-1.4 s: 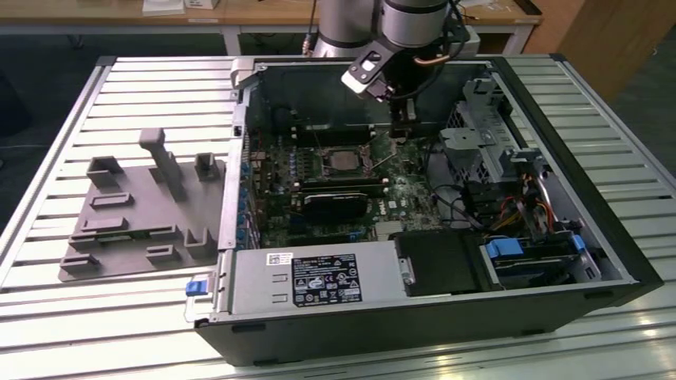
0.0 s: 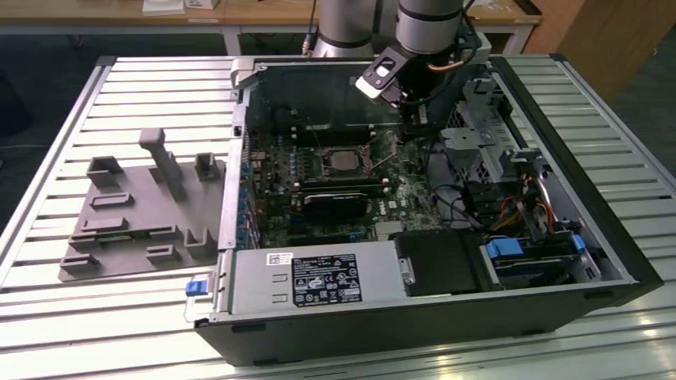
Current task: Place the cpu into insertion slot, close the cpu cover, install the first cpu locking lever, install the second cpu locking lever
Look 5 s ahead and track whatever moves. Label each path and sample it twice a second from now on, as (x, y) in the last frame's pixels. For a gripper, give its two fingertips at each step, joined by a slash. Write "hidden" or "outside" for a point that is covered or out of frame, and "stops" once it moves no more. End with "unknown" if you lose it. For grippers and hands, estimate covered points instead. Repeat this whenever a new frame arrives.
first metal CPU locking lever: (381, 161) (381, 161) (381, 160) (381, 160) (380, 159) (377, 158) (372, 156) (367, 153) (363, 155) (360, 158) (356, 161)
gripper: (404, 143)/(404, 143) (403, 146)/(403, 146) (403, 147)/(403, 147) (401, 147)/(401, 147) (394, 148)/(394, 148) (389, 148)/(389, 148) (388, 148)/(388, 148) (383, 149)/(383, 148) (375, 149)/(375, 149) (369, 149)/(369, 149) (364, 149)/(364, 149)

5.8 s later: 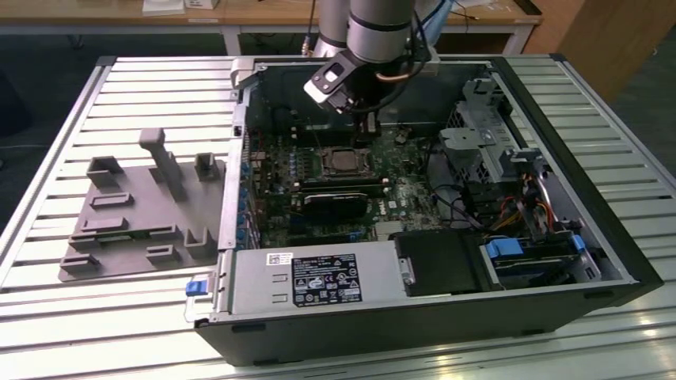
gripper: (358, 151)/(358, 151) (354, 152)/(354, 152) (350, 155)/(350, 155) (348, 157)/(348, 156) stops

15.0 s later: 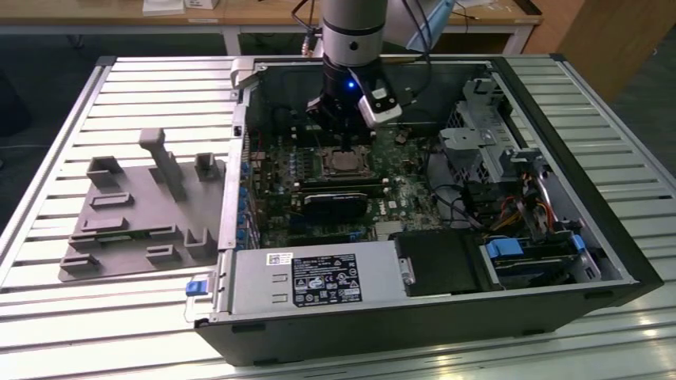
gripper: (345, 151)/(345, 151) (340, 152)/(340, 152) (333, 152)/(333, 152) (329, 152)/(329, 152) (330, 149)/(329, 149) (330, 146)/(330, 146) (330, 142)/(330, 142) (329, 142)/(329, 142) (323, 142)/(323, 142) (316, 142)/(316, 142) (310, 143)/(310, 143)

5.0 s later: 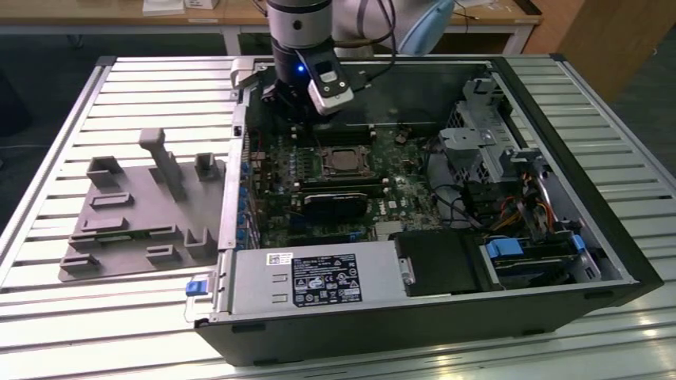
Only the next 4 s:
second metal CPU locking lever: (318, 141) (318, 141) (318, 141) (318, 141) (318, 141) (319, 141) (321, 139) (323, 137) (335, 139)
gripper: (310, 143)/(310, 143) (307, 139)/(306, 139) (304, 133)/(303, 133) (303, 128)/(303, 128) (303, 129)/(303, 129) (304, 128)/(304, 128) (310, 128)/(309, 128) (318, 128)/(317, 128) (325, 128)/(324, 128)

